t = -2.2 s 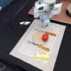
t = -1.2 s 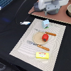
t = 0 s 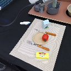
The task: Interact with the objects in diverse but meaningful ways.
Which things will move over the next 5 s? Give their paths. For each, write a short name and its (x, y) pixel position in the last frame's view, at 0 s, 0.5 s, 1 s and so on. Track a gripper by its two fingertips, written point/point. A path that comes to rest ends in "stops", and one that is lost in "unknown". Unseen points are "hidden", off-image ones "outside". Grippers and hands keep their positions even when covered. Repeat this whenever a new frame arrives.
gripper: (42, 9)/(53, 4) (37, 17)/(46, 10) (31, 27)/(39, 19) (30, 36)/(36, 25) (36, 41)/(41, 29) (40, 46)/(43, 35) (42, 54)/(44, 41) (41, 57)/(43, 45) (40, 59)/(42, 48) (39, 61)/(41, 50) (38, 61)/(40, 52)

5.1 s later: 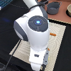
yellow butter box: (42, 56) hidden hidden (32, 52) (27, 51) (22, 51) (17, 50) (13, 50) (9, 50) (9, 48) (11, 44)
gripper: (38, 60)/(39, 53) (37, 58)/(38, 53) (33, 55)/(34, 50) (27, 53)/(29, 48) (21, 52)/(23, 48) (16, 52)/(19, 47) (11, 50)/(14, 46) (6, 51)/(10, 46) (2, 51)/(6, 47) outside/(3, 45) (1, 44)/(5, 40)

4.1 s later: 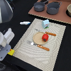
yellow butter box: (8, 50) (10, 47) (11, 44) (13, 41) (14, 39) (14, 38) (14, 37) stops
gripper: (1, 51)/(5, 47) outside/(3, 44) (2, 43)/(5, 39) (7, 41)/(10, 37) (10, 39)/(12, 35) (10, 38)/(11, 34) (10, 37)/(11, 34) (14, 31)/(16, 24) (20, 24)/(20, 18) (22, 24)/(21, 18) (23, 23)/(22, 17)

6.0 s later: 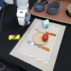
white and blue toy fish: (25, 23) (26, 22) (27, 21) (30, 16) (30, 17) (31, 18) (32, 19) (33, 23) (36, 27) (37, 31) (38, 35)
gripper: (23, 23)/(25, 17) (23, 24)/(25, 20) (25, 20)/(26, 18) (28, 13)/(30, 11) (27, 12)/(30, 11) (28, 15)/(32, 14) (30, 17)/(33, 17) (31, 21)/(34, 22) (34, 25)/(37, 26) (36, 30)/(39, 31) (36, 33)/(38, 35)

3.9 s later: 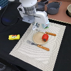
white and blue toy fish: (35, 26) (37, 30) (38, 34) (39, 38) stops
red toy tomato: (45, 38) (46, 38) (46, 38) (46, 37) (54, 37) (64, 36) (70, 35) (70, 36) (70, 37) (69, 37) (69, 37)
gripper: (34, 24)/(37, 25) (36, 29)/(39, 30) (35, 33)/(38, 34) (36, 35)/(39, 36) (33, 32)/(42, 36) (30, 26)/(39, 30) (28, 22)/(37, 26) (28, 22)/(38, 25) (25, 22)/(36, 20) (20, 20)/(29, 17) (14, 22)/(24, 18)

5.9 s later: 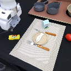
yellow butter box: (14, 37) (14, 37) (14, 37) (14, 37) (14, 37) (14, 37) (14, 37) (15, 36) (17, 34) (20, 33) (21, 39)
gripper: (10, 28)/(16, 21) (7, 30)/(13, 23) (9, 32)/(13, 24) (10, 33)/(11, 25) (10, 36)/(12, 28) (11, 38)/(13, 30) (11, 39)/(13, 32) (12, 36)/(13, 33) (13, 32)/(15, 29) (15, 33)/(18, 30) (16, 38)/(20, 35)

